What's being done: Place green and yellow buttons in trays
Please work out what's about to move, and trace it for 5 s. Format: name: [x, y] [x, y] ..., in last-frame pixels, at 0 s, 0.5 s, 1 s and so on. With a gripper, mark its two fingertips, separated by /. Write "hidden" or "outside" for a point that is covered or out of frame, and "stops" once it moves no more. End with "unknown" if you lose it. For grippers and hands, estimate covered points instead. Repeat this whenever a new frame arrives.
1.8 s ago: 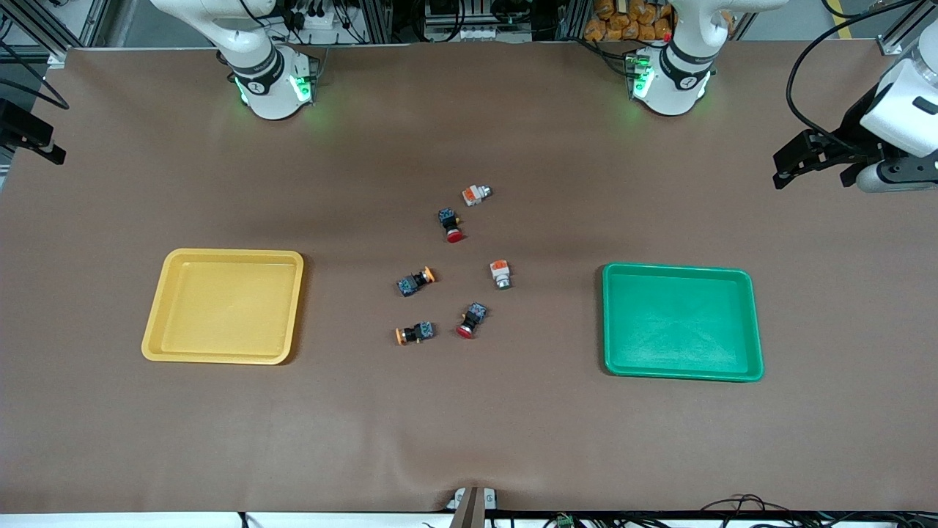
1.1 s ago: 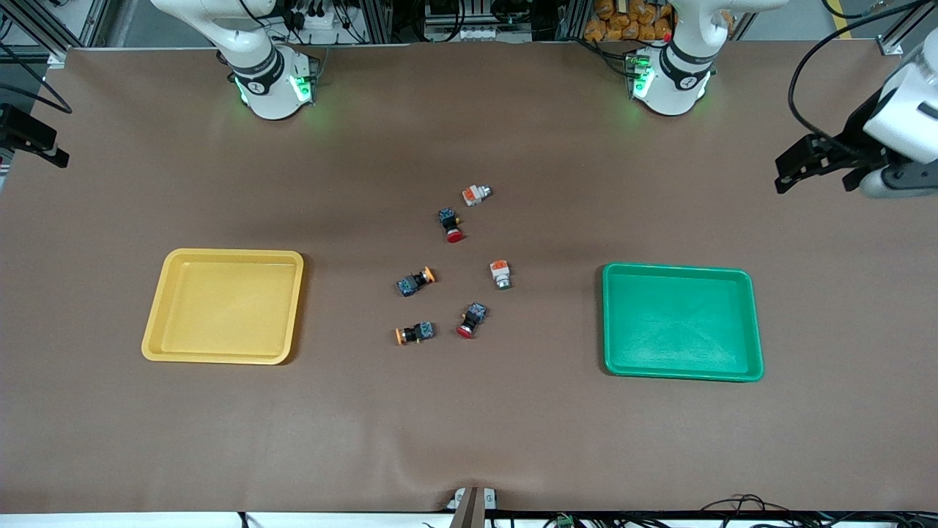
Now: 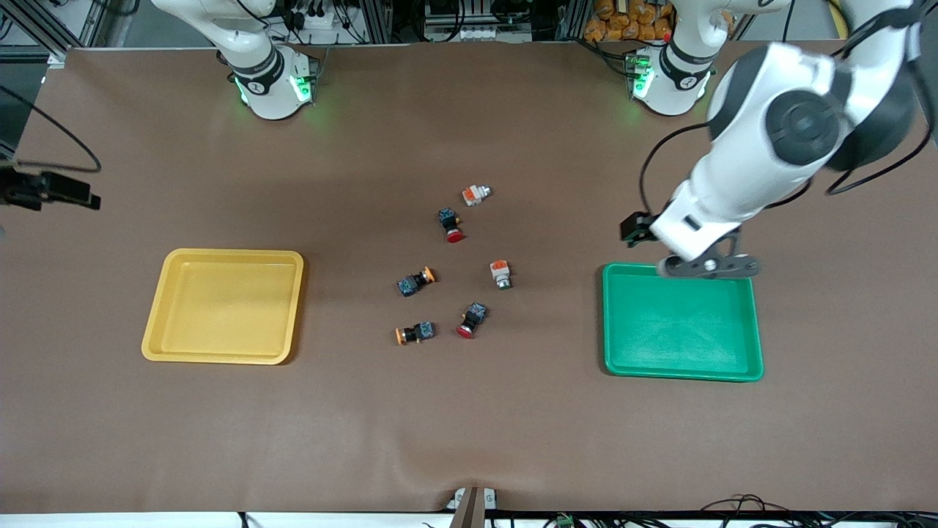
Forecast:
robot's left gripper: [631, 245]/[684, 245] [539, 276]/[586, 272] [497, 292]/[540, 289] [471, 284]/[511, 280] [483, 282]/[520, 277] [485, 278]/[519, 274] [494, 277]/[510, 274] [524, 294]/[542, 291] [619, 322]/[639, 320] [692, 333]/[712, 332] [687, 343]/[705, 343]
robot's right gripper: [43, 204]/[97, 203] [59, 219]/[109, 221] [97, 212]/[142, 223] [146, 231]/[188, 240] [200, 246]/[241, 257] [210, 244]/[251, 255] [242, 244]/[282, 259] [285, 249]/[320, 271] [356, 262]/[383, 290] [392, 275]/[413, 299] [402, 277]/[416, 294]

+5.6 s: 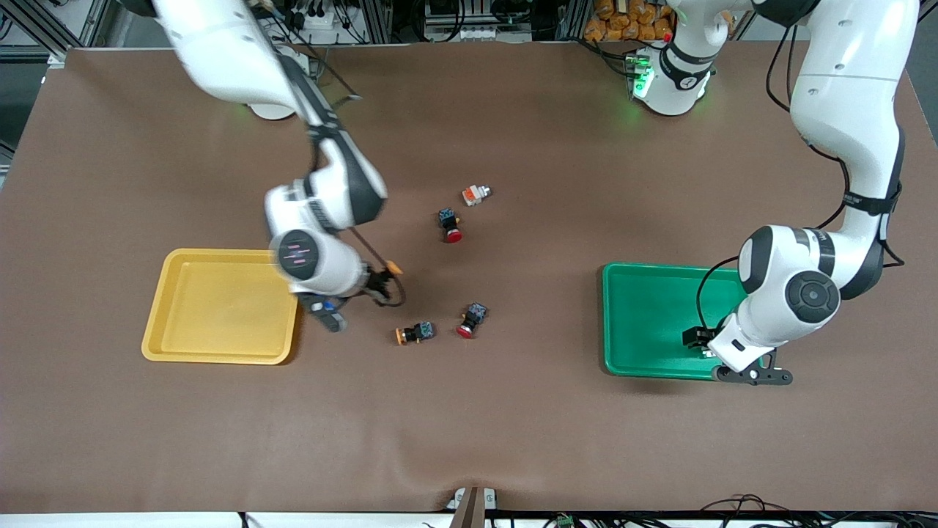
yellow-capped black button: [383, 276] [288, 287] [232, 295] [223, 299] [225, 300] [226, 301] [226, 301] hidden [226, 301] stops
robot's left gripper: [692, 347]/[735, 349] [677, 336]/[723, 340] [650, 318]/[697, 319] [592, 285]/[635, 282] [511, 233]/[549, 225] [472, 202]/[507, 191] [465, 207]/[497, 195] [461, 203]/[493, 190] [467, 205]/[488, 195] [471, 223]/[493, 213] [502, 258]/[526, 248]
robot's right gripper: [371, 278]/[383, 290] [280, 288]/[295, 298] [219, 302]/[234, 307] [215, 304]/[230, 308] [206, 302]/[231, 309] [206, 298]/[233, 309] [255, 297]/[281, 315] [316, 299]/[336, 326] [356, 309]/[367, 341] [373, 317]/[381, 348] [397, 318]/[403, 349]

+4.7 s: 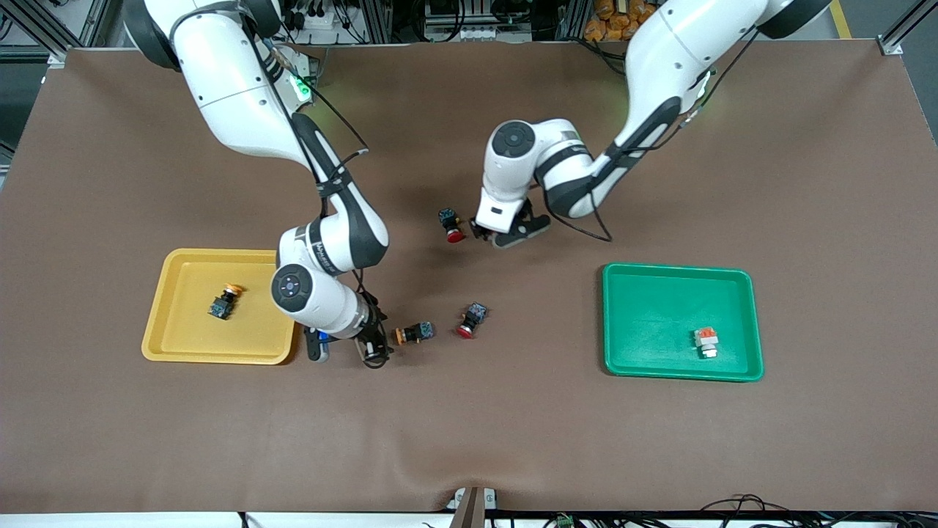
yellow-capped black button: [415, 333] [415, 333] [413, 333] [367, 324] [299, 312] [262, 305] stops
robot's left gripper: [485, 238]/[507, 228] [516, 275]/[540, 265] [548, 309]/[574, 299] [588, 328]/[617, 319] [625, 337]/[654, 330] [640, 335]/[668, 329] [646, 338]/[688, 331] [656, 346]/[702, 339] [678, 322]/[731, 312] [708, 286]/[764, 273] [745, 265]/[805, 256]
robot's right gripper: [384, 319]/[390, 350] [405, 317]/[411, 346] [408, 327]/[411, 340] [367, 319]/[374, 331] [289, 313]/[300, 321] [254, 307]/[265, 314] [245, 302]/[267, 316] [224, 302]/[258, 320] [130, 306]/[166, 326] [48, 260]/[94, 274] [19, 174]/[77, 183]

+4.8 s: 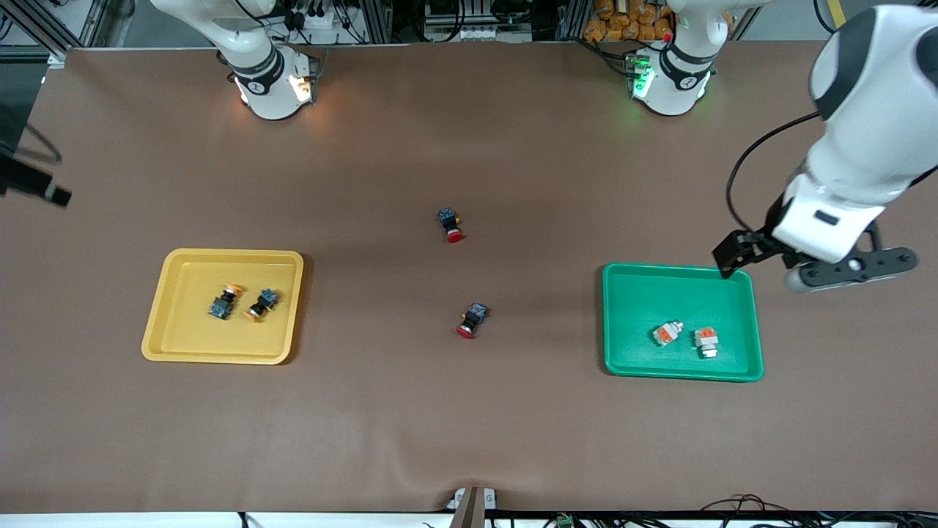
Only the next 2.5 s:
robot's left gripper: [726, 276]/[784, 265] [768, 243]/[828, 237] [784, 204]/[843, 199] [784, 191]/[844, 186] [782, 178]/[843, 173] [779, 166]/[840, 162]
robot's right gripper: [11, 189]/[68, 199] [44, 186]/[98, 192] [41, 175]/[101, 173] stops

